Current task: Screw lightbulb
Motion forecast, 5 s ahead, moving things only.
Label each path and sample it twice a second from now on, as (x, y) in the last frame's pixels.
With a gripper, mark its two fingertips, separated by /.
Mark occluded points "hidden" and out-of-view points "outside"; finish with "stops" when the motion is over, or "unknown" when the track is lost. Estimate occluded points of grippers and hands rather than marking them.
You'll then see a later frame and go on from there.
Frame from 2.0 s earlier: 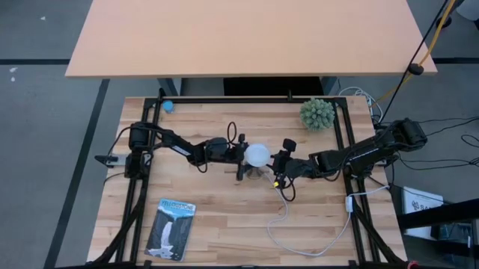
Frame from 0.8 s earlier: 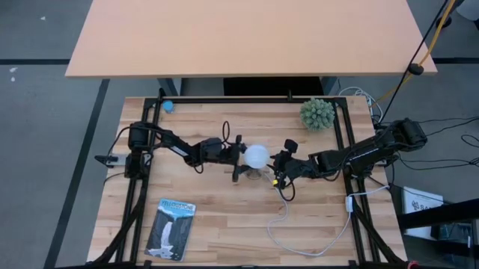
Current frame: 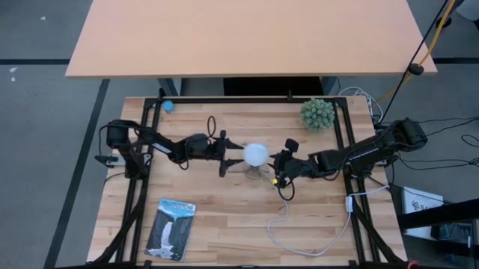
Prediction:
robot's left gripper: (245, 150)/(245, 161) (245, 145)/(245, 155) (240, 145)/(241, 153) (242, 157)/(242, 157) (244, 171)/(244, 171) (244, 171)/(244, 171) (249, 168)/(249, 168) stops
robot's right gripper: (268, 163)/(270, 157) (273, 169)/(275, 163) (277, 163)/(277, 162) (280, 145)/(280, 145) (279, 145)/(280, 145) (264, 156)/(264, 156) (258, 157)/(258, 157) (258, 159)/(258, 159) (259, 164)/(259, 164) (258, 163)/(258, 163) (260, 167)/(260, 167)

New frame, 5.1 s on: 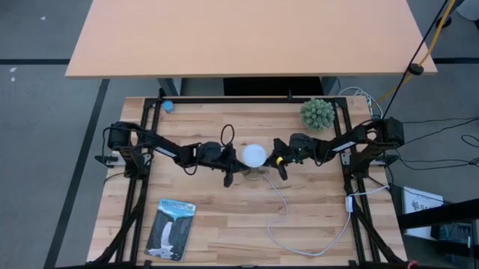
white lightbulb: (254, 158) (254, 158) (254, 161) (254, 161) (253, 167) stops
robot's left gripper: (248, 168)/(248, 168) (249, 162)/(249, 162) (247, 160)/(247, 160) (249, 169)/(249, 169) (249, 160)/(249, 160) (244, 162)/(244, 162) (234, 164)/(234, 164) (227, 164)/(227, 164) (223, 165)/(223, 165) (222, 170)/(222, 170) (222, 171)/(222, 171)
robot's right gripper: (260, 165)/(260, 165) (257, 162)/(257, 162) (258, 167)/(258, 167) (256, 161)/(256, 161) (257, 168)/(257, 168) (260, 170)/(260, 170) (273, 168)/(273, 168) (283, 174)/(283, 174) stops

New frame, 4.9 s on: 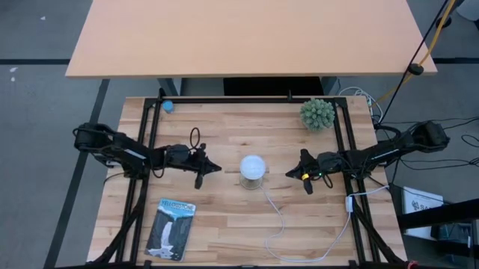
robot's left gripper: (222, 170)/(222, 170) (221, 169)/(221, 169) (222, 171)/(222, 171) (224, 166)/(224, 166) (225, 163)/(225, 163) (231, 165)/(231, 165) (243, 160)/(243, 160) (244, 164)/(244, 164) (248, 161)/(248, 161) (248, 168)/(248, 168) (248, 174)/(248, 174)
robot's right gripper: (285, 175)/(285, 175) (285, 175)/(285, 175) (285, 175)/(285, 175) (285, 175)/(285, 175) (285, 174)/(285, 174) (281, 170)/(281, 170) (262, 182)/(262, 182) (255, 178)/(255, 178) (254, 174)/(254, 174) (254, 171)/(254, 171) (255, 164)/(255, 164)

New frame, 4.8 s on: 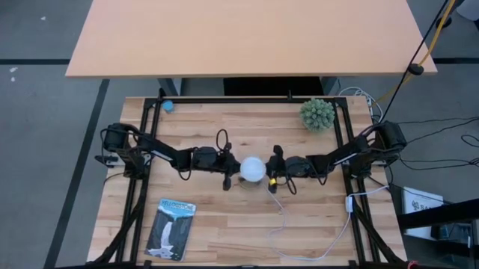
white lightbulb: (253, 170) (254, 178) (254, 178) (254, 178) (254, 178) (254, 178) (253, 177) (253, 176) (252, 176) (252, 179) (252, 182)
robot's left gripper: (248, 170)/(248, 170) (247, 171)/(247, 171) (244, 174)/(244, 174) (240, 188)/(240, 188) (241, 187)/(241, 187) (243, 190)/(243, 190) (243, 190)/(243, 190) (242, 190)/(242, 190) (247, 188)/(247, 188) stops
robot's right gripper: (255, 168)/(255, 168) (264, 165)/(264, 165) (283, 173)/(283, 173) (270, 186)/(270, 186) (264, 184)/(264, 184) (257, 187)/(263, 182) (248, 186)/(255, 176) (249, 180)/(253, 175) (249, 181)/(253, 175) (249, 183)/(253, 177) (252, 189)/(253, 182)

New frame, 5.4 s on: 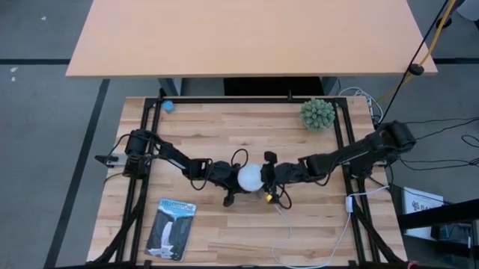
white lightbulb: (251, 179) (281, 165) (281, 173) stops
robot's left gripper: (246, 193)/(246, 193) (246, 190)/(246, 190) (249, 183)/(249, 183) (250, 183)/(250, 183) (247, 180)/(247, 180) (218, 163)/(218, 163) (202, 155)/(202, 155) (191, 155)/(191, 155) (191, 151)/(191, 151) (188, 138)/(188, 138) (188, 138)/(188, 138)
robot's right gripper: (252, 185)/(252, 178) (280, 172)/(283, 167) (285, 183)/(289, 178) (283, 184)/(290, 176) (284, 171)/(291, 164) (296, 179)/(301, 169) (301, 179)/(306, 169) (300, 180)/(305, 172) (300, 180)/(305, 171) (300, 179)/(305, 170) (302, 170)/(307, 161)

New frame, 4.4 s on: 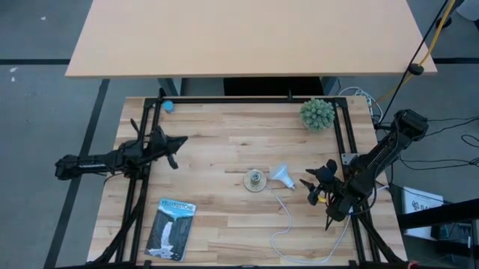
robot's right gripper: (300, 179)/(305, 171) (302, 172)/(307, 163) (290, 171)/(294, 162) (288, 151)/(291, 141) (297, 160)/(298, 151) (298, 170)/(297, 160) stops

